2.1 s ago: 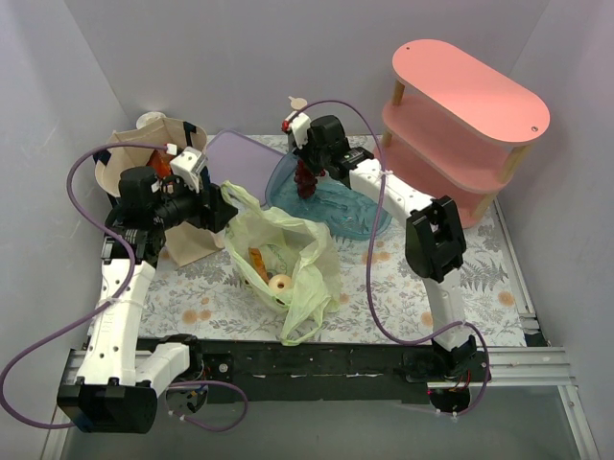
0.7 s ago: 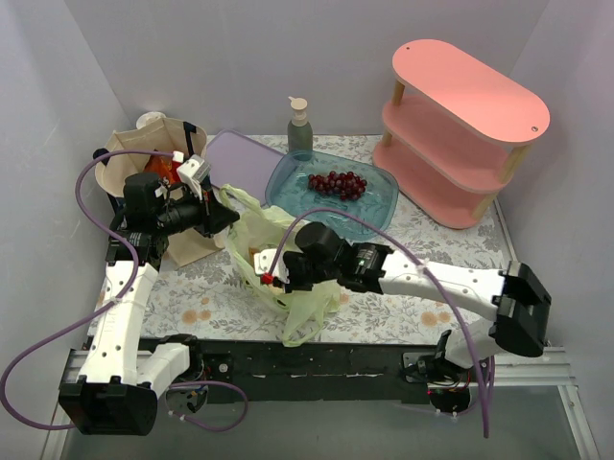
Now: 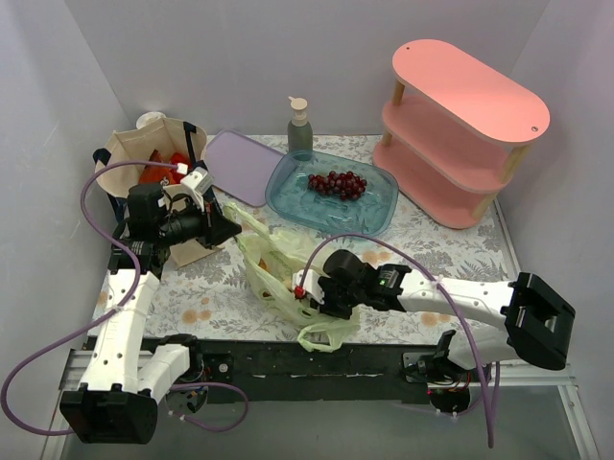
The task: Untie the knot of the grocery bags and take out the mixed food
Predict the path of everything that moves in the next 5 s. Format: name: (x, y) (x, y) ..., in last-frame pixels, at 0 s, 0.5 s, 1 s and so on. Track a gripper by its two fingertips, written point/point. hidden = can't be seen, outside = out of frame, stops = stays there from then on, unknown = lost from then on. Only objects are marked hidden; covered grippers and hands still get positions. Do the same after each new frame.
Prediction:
light green plastic grocery bag: (294, 278) (291, 268) (297, 270) (301, 271) (296, 270) (291, 264) (288, 259) (286, 257) (283, 257) (287, 266) (296, 275)
purple frosted donut: hidden hidden hidden hidden hidden (296, 256) (298, 245) (298, 239) (297, 236) (296, 235) (290, 215)
small orange and cream pastry: hidden hidden hidden (313, 260) (311, 249) hidden (289, 259) stops
robot's left gripper: (241, 227)/(242, 227) (243, 229)/(243, 229) (260, 223)/(260, 223) (263, 228)/(263, 228) (257, 242)/(258, 243) (245, 224)/(262, 239) (257, 193)/(267, 210) (282, 224)/(285, 226) (285, 234)/(289, 236) (292, 237)/(292, 237) (281, 232)/(282, 232)
robot's right gripper: (321, 314)/(321, 313) (299, 280)/(300, 268) (314, 294)/(312, 278) (320, 292)/(320, 290) (307, 271)/(307, 271) (298, 258)/(298, 258) (304, 252)/(304, 252) (301, 245)/(301, 245) (296, 242)/(296, 242) (296, 251)/(298, 241) (318, 272)/(323, 250)

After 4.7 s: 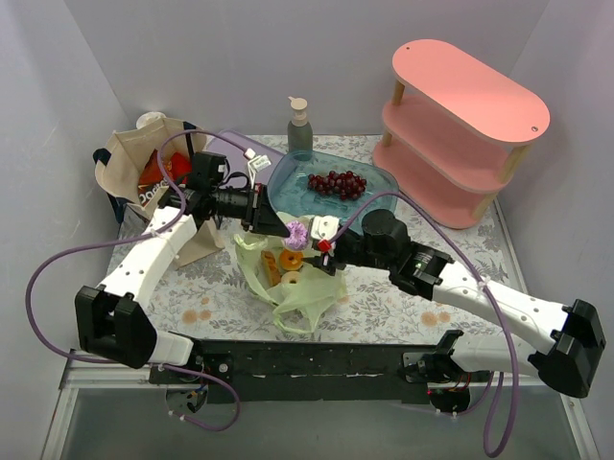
light green plastic grocery bag: (291, 273) (301, 276) (305, 274) (307, 272) (307, 272) (307, 272) (307, 274) (307, 274) (305, 272) (304, 270) (310, 274)
purple frosted donut: (296, 235) (286, 198) (270, 177) (263, 166) (259, 167) (253, 169) hidden hidden (236, 171) stops
robot's left gripper: (290, 233)/(290, 233) (279, 197)/(280, 198) (268, 144)/(269, 144) (266, 162)/(267, 162) (249, 158)/(268, 160) (245, 120)/(270, 129) (242, 160)/(270, 173) (209, 156)/(241, 160) (208, 155)/(237, 156) (212, 162)/(238, 162) (218, 168)/(243, 167)
robot's right gripper: (301, 257)/(306, 236) (329, 279)/(332, 258) (333, 271)/(338, 247) (331, 268)/(336, 244) (330, 269)/(335, 247) (328, 266)/(331, 246) (306, 262)/(306, 255) (305, 271)/(304, 264) (293, 271)/(291, 260) (288, 259)/(287, 253) (309, 258)/(309, 258)

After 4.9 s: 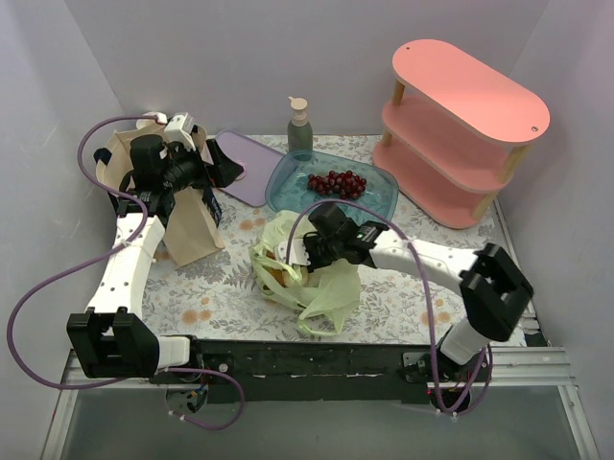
light green plastic grocery bag: (306, 273) (334, 277) (340, 276) (346, 274) stops
small orange and cream pastry: hidden (326, 258) hidden hidden hidden (340, 245) (334, 209) (333, 207) (336, 204) (304, 180) (260, 149)
cream donut with red icing: (296, 276) (325, 284) (329, 282) (333, 281) stops
slice of bread: (275, 274) (303, 280) (309, 281) (315, 283) (317, 281) (316, 277) (319, 283) stops
robot's left gripper: (217, 168)/(242, 167) (230, 165)/(251, 169) (257, 166)/(272, 185) (302, 197)/(315, 223) (310, 232)/(311, 233) (301, 236)/(301, 237) (290, 197)/(303, 227) (311, 183)/(314, 220) (327, 208)/(327, 210) (286, 142)/(288, 143) (248, 137)/(249, 136)
robot's right gripper: (306, 258)/(306, 258) (331, 263)/(331, 263) (321, 235)/(321, 235) (334, 242)/(334, 242) (337, 240)/(337, 240) (347, 256)/(347, 256) (341, 209)/(341, 209) (336, 209)/(336, 209) (335, 212)/(336, 205) (353, 205)/(369, 174) (361, 204)/(379, 175)

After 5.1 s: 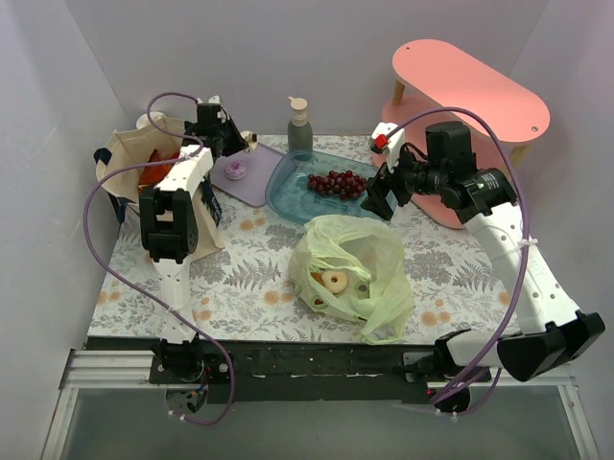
small orange and cream pastry: (248, 141) (263, 153) (266, 156) (259, 153) (258, 152) (258, 152) hidden (258, 152) stops
robot's left gripper: (246, 146)/(248, 145) (266, 152)/(267, 151) (261, 163)/(270, 158) (242, 158)/(264, 150) (272, 138)/(295, 145) (286, 198)/(309, 214) (273, 192)/(300, 207) (275, 209)/(299, 227) (284, 232)/(302, 250) (284, 231)/(302, 250) (293, 189)/(309, 216)
robot's right gripper: (360, 204)/(378, 175) (357, 205)/(374, 178) (356, 205)/(373, 179) (359, 205)/(375, 178) (375, 237)/(382, 218) (356, 290)/(355, 276) (332, 284)/(331, 264) (335, 283)/(334, 275) (334, 259)/(334, 259) (351, 258)/(351, 258) (374, 240)/(374, 240)

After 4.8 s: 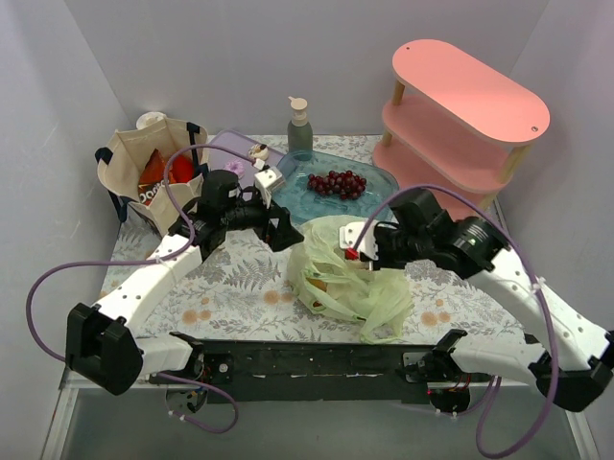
cream donut with red icing: hidden hidden hidden hidden (306, 148) hidden hidden hidden hidden hidden (251, 177)
robot's left gripper: (287, 215)/(304, 237) (308, 179)/(321, 203) (320, 186)/(330, 202) (329, 190)/(333, 195) (318, 167)/(319, 168) (265, 171)/(267, 172) (252, 179)/(253, 180) (249, 167)/(250, 168) (240, 164)/(252, 182) (239, 151)/(265, 174) (289, 194)/(302, 227)
robot's right gripper: (365, 256)/(365, 256) (364, 208)/(364, 208) (355, 198)/(355, 198) (342, 195)/(342, 195) (351, 211)/(366, 178) (385, 205)/(409, 178) (385, 206)/(408, 180) (393, 212)/(416, 188) (392, 213)/(415, 189) (377, 249)/(393, 222) (382, 259)/(383, 258)

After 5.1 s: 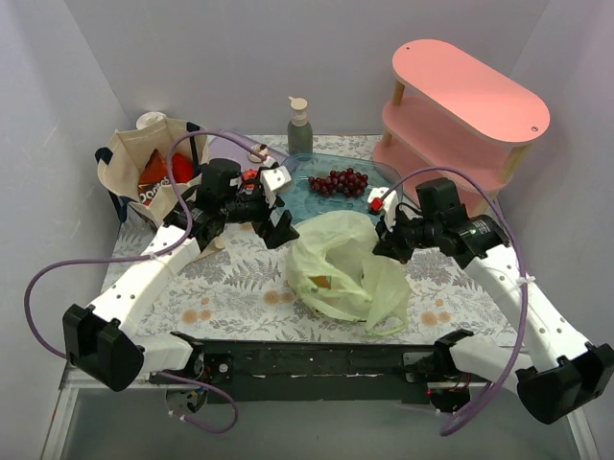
light green plastic grocery bag: (347, 269) (351, 272) (364, 274) (371, 273) (365, 261) (364, 262) (365, 264) (366, 266) stops
slice of bread: (321, 282) (345, 282) (352, 286) (355, 289) (353, 289) hidden hidden (357, 272) (362, 243) (366, 215) (334, 191)
robot's left gripper: (285, 205)/(300, 234) (278, 190)/(297, 221) (289, 209)/(305, 235) (321, 220)/(331, 240) (304, 217)/(323, 230) (289, 239)/(311, 251) (293, 245)/(313, 255) (297, 245)/(316, 255) (305, 223)/(322, 236) (340, 183)/(347, 199) (346, 195)/(346, 196)
robot's right gripper: (373, 251)/(373, 251) (362, 254)/(362, 254) (380, 247)/(386, 222) (378, 304)/(378, 301) (350, 278)/(351, 269) (340, 292)/(345, 272) (345, 280)/(345, 280) (369, 278)/(369, 278) (417, 270)/(417, 270) (388, 216)/(388, 216) (375, 208)/(378, 197)

